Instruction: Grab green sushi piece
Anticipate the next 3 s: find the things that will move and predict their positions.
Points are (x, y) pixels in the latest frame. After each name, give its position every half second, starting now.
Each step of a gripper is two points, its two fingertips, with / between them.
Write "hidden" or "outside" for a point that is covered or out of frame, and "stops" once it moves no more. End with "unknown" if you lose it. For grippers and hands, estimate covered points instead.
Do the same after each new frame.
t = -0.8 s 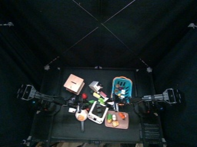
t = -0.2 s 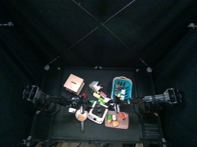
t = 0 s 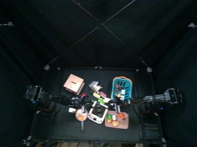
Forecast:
robot's left gripper: (94, 102)/(94, 108) (96, 98)/(97, 104) (97, 99)/(97, 105) stops

